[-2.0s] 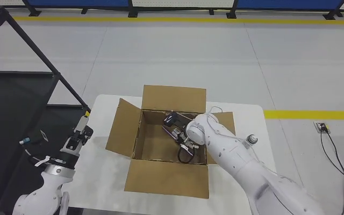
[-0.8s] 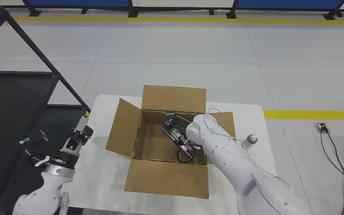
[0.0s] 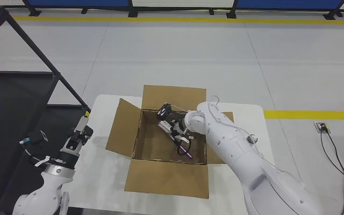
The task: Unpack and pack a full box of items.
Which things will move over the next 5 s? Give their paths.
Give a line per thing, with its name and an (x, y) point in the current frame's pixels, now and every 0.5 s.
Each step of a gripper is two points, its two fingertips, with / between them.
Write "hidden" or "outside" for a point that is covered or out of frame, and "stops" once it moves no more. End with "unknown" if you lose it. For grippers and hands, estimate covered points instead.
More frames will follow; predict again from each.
white tube: (171, 132) (187, 130) (203, 127) (230, 140) (246, 157) (246, 162) (244, 162) (241, 162) (234, 162) (225, 161) (218, 160)
robot's left gripper: (86, 127)/(85, 117) (86, 127)/(85, 117) (86, 127)/(85, 117) (86, 127)/(85, 117) (86, 127)/(85, 117) (86, 127)/(85, 117) (86, 127)/(85, 117) (86, 127)/(85, 117) (86, 127)/(85, 117) (86, 127)/(85, 117) (76, 130)/(74, 118)
robot's right gripper: (168, 133)/(172, 127) (165, 130)/(168, 124) (190, 129)/(196, 122) (228, 141)/(236, 136) (244, 160)/(252, 158) (240, 164)/(246, 163) (239, 162)/(245, 162) (237, 163)/(246, 163) (237, 157)/(252, 156) (232, 135)/(268, 127) (186, 135)/(212, 111)

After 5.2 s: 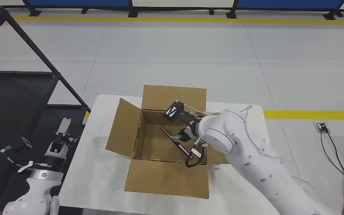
metal rod with black band: (177, 142) (177, 142) (177, 142) (177, 142) (174, 139) (170, 136) (167, 132) (180, 142) (184, 145) stops
white tube: (216, 160) (210, 160) stops
robot's right gripper: (173, 141)/(194, 115) (162, 151)/(179, 129) (165, 148)/(178, 135) (170, 146)/(179, 137) (172, 147)/(179, 141) (170, 140)/(171, 140) (166, 132)/(167, 132) (179, 142)/(179, 142) (182, 146)/(184, 143) (179, 148)/(184, 141) (180, 148)/(183, 145)

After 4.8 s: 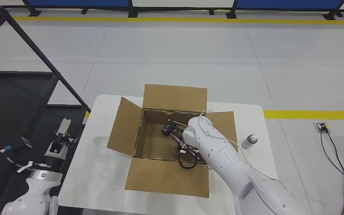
metal rod with black band: (184, 146) (181, 145) (172, 131) (185, 125) (227, 142) (251, 155) (249, 163) (247, 167) stops
robot's right gripper: (178, 149)/(183, 142) (178, 144)/(178, 144) (168, 132)/(168, 131) (185, 124)/(185, 124) (233, 133)/(234, 133) (251, 160)/(252, 160) (245, 167)/(246, 167) (245, 166)/(245, 166) (240, 165)/(249, 165) (240, 158)/(252, 158) (241, 147)/(262, 147)

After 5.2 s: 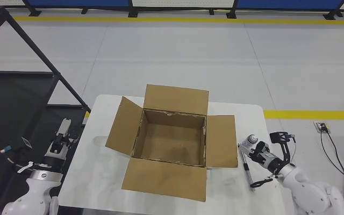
robot's left gripper: (71, 131)/(67, 119) (70, 135)/(65, 124) (69, 136)/(63, 126) (67, 139)/(60, 129) (64, 141)/(55, 133) (68, 140)/(59, 132) (69, 141)/(63, 132) (90, 152)/(94, 150) (93, 152)/(98, 150) stops
robot's right gripper: (238, 146)/(259, 145) (235, 139)/(242, 139) (229, 137)/(233, 139) (227, 139)/(227, 139) (222, 139)/(224, 139) (233, 145)/(248, 142) (232, 148)/(246, 145) (235, 166)/(244, 155) (233, 172)/(251, 158) (231, 172)/(257, 160) (235, 168)/(257, 161)

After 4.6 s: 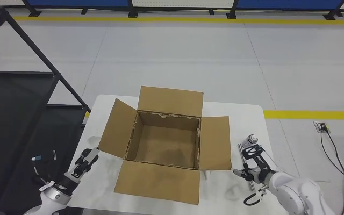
metal rod with black band: (246, 167) (246, 167) (246, 167) (246, 167) (248, 163) (249, 150) (233, 135) (206, 127) (193, 127) (178, 131) (167, 138)
robot's left gripper: (92, 151)/(97, 149) (94, 150)/(99, 148) (94, 151)/(99, 148) (93, 150)/(99, 148) (90, 150)/(95, 148) (90, 150)/(95, 149) (85, 151)/(87, 149) (76, 153)/(76, 150) (80, 151)/(81, 148) (84, 150)/(87, 146) (84, 149)/(87, 146)
robot's right gripper: (232, 172)/(259, 160) (236, 167)/(255, 162) (239, 166)/(251, 163) (239, 167)/(249, 164) (245, 164)/(245, 164) (253, 148)/(253, 148) (232, 134)/(233, 133) (198, 125)/(199, 124) (195, 126)/(196, 125) (175, 128)/(176, 127) (164, 139)/(164, 139)

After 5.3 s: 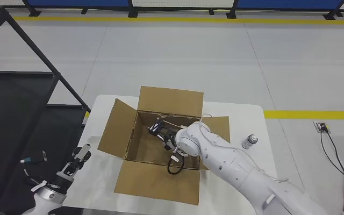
robot's left gripper: (84, 149)/(88, 145) (84, 149)/(88, 145) (85, 149)/(89, 145) (87, 148)/(91, 144) (89, 148)/(93, 144) (88, 148)/(93, 144) (93, 146)/(99, 143) (95, 146)/(103, 142) (93, 146)/(99, 142) stops
robot's right gripper: (165, 142)/(165, 141) (167, 144)/(167, 144) (162, 148)/(170, 139) (153, 129)/(161, 121) (162, 133)/(174, 121) (164, 138)/(186, 117) (212, 142)/(227, 127) (230, 167)/(244, 150) (227, 180)/(242, 159) (219, 192)/(235, 166) (209, 191)/(230, 168)

